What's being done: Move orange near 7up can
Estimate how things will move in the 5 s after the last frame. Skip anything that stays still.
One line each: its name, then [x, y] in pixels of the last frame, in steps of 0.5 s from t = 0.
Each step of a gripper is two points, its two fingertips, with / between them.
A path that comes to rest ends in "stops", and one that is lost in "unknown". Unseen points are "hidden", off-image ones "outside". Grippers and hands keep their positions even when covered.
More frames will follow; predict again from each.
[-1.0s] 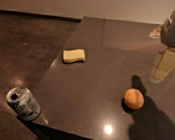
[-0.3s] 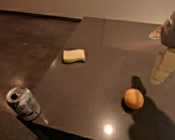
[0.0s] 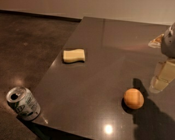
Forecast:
orange: [134, 99] [134, 99] [134, 99] [134, 99] [134, 99] [130, 98] [127, 98] [119, 99] [102, 103] [87, 105] [71, 107]
robot gripper: [149, 45]/[153, 91] [141, 57]/[147, 104] [136, 65]/[143, 110] [132, 71]/[140, 113] [129, 78]/[136, 116] [126, 81]/[132, 113] [122, 84]/[128, 111] [114, 87]/[119, 111] [97, 91]/[101, 116] [81, 94]/[86, 118] [66, 95]/[70, 119]

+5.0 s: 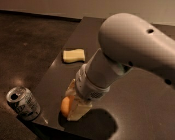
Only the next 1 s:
orange: [71, 107] [63, 107] [59, 104]
robot gripper: [66, 95]/[70, 119] [58, 95]/[62, 119] [55, 93]/[57, 116]

